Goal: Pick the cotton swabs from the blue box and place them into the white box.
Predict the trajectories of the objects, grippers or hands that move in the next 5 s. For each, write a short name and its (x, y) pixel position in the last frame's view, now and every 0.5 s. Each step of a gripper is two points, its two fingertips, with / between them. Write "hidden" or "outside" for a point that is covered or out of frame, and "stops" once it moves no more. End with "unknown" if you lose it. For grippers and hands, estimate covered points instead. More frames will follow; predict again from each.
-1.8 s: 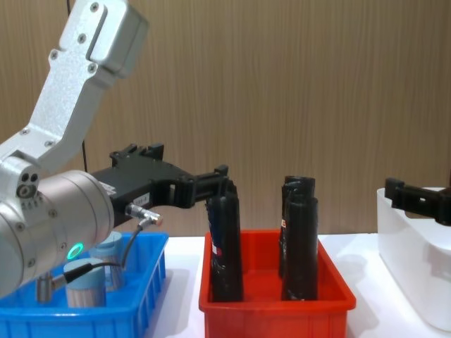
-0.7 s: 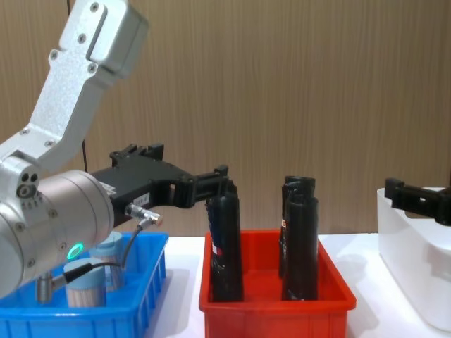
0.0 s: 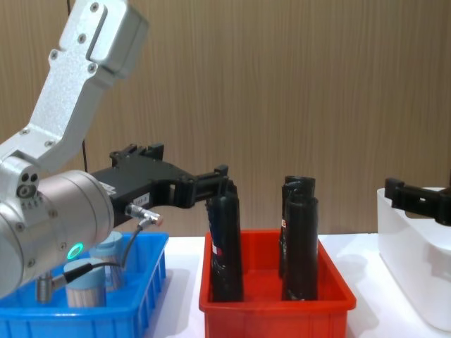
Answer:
left gripper: (223, 175)/(158, 152) (223, 175)/(158, 152) (211, 172)/(146, 152) (198, 170)/(133, 151) (174, 180)/(110, 167) (147, 193)/(85, 187) (120, 205)/(59, 207) (105, 222)/(48, 227) (105, 237)/(51, 240) (109, 252)/(56, 252) (111, 262)/(63, 260)

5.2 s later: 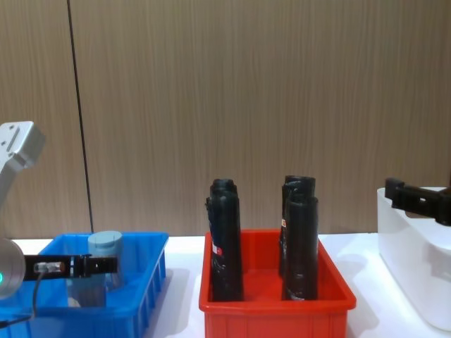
clear swab jar with blue lid: (85, 287) (87, 287) (92, 268) (114, 225) (156, 172) (204, 140) (253, 125) (295, 114) (319, 109) (326, 107) (322, 110)
left gripper: (112, 265)/(66, 263) (104, 270)/(76, 266) (108, 249)/(82, 245) (129, 204)/(103, 201) (168, 150)/(142, 148) (212, 113)/(188, 114) (257, 89)/(237, 94) (297, 74)/(280, 82) (323, 67)/(307, 76) (333, 66)/(315, 75) (332, 72)/(314, 79)

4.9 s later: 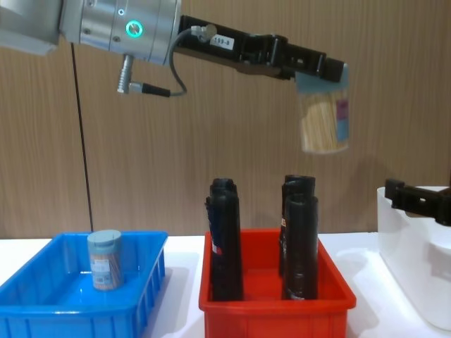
clear swab jar with blue lid: (323, 108) (319, 114) (319, 117) (320, 120) stops
left gripper: (333, 70)/(314, 77) (329, 77)/(311, 83) (330, 79)/(310, 86) (332, 82)/(312, 88) stops
right gripper: (392, 189)/(450, 182) (392, 189)/(450, 182) (392, 189)/(450, 182) (392, 189)/(450, 182) (391, 189)/(450, 181) (377, 194)/(439, 180) (363, 179)/(424, 164) (347, 169)/(406, 154) (329, 169)/(386, 154) (313, 166)/(368, 150) (304, 154)/(357, 140)

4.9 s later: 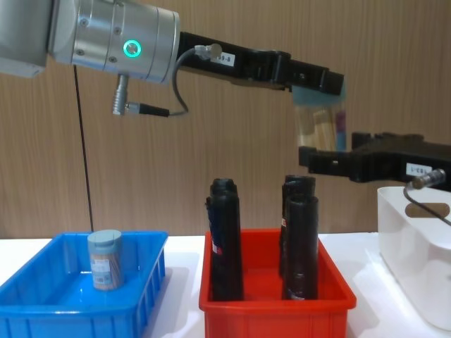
clear swab jar with blue lid: (320, 121) (320, 121) (318, 122) (314, 123) (310, 124) (312, 126) (330, 144) (375, 164) (428, 164) (450, 178) hidden
left gripper: (333, 83)/(313, 89) (333, 83)/(313, 89) (333, 83)/(311, 89) (335, 84)/(306, 88) (336, 84)/(301, 87) (338, 83)/(295, 86) stops
right gripper: (306, 156)/(359, 142) (297, 147)/(349, 135) (290, 141)/(340, 131) (286, 141)/(332, 132) (284, 140)/(326, 133) (285, 142)/(327, 135) (304, 162)/(346, 154) (349, 182)/(393, 174) (402, 180)/(447, 173) (433, 192)/(450, 184) (439, 208)/(450, 200)

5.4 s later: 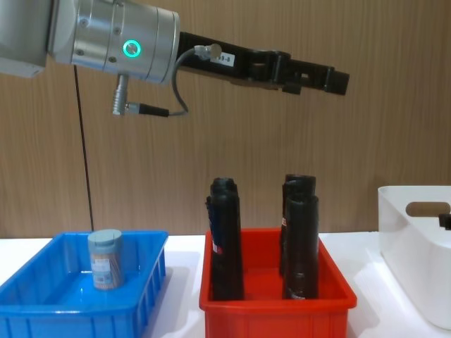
left gripper: (339, 83)/(293, 86) (339, 83)/(293, 86) (339, 83)/(293, 86) (339, 83)/(293, 86) (335, 90)/(288, 91) (329, 103)/(279, 99) (311, 127)/(260, 116) (286, 151)/(233, 133) (260, 166)/(203, 145) (235, 173)/(173, 151) (223, 175)/(158, 152)
right gripper: (445, 220)/(450, 213) (444, 214)/(450, 205) (446, 203)/(450, 194) (448, 192)/(450, 184) (445, 189)/(450, 181) (441, 189)/(450, 182) (428, 192)/(450, 185) (409, 193)/(450, 186) (396, 190)/(450, 183) (392, 189)/(450, 182) (392, 189)/(450, 182)

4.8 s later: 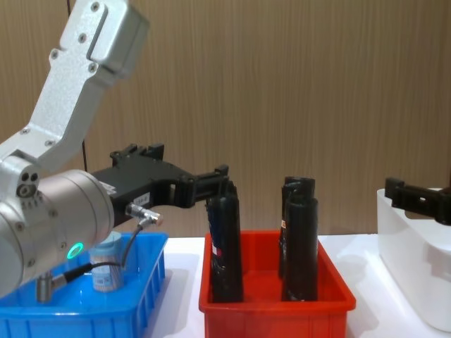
right gripper: (392, 189)/(450, 182) (392, 189)/(450, 182) (392, 189)/(450, 182) (397, 213)/(450, 204) (402, 236)/(450, 225) (371, 238)/(416, 228) (342, 235)/(383, 224) (318, 232)/(357, 220) (299, 230)/(337, 218) (298, 229)/(334, 218) (296, 229)/(331, 217)

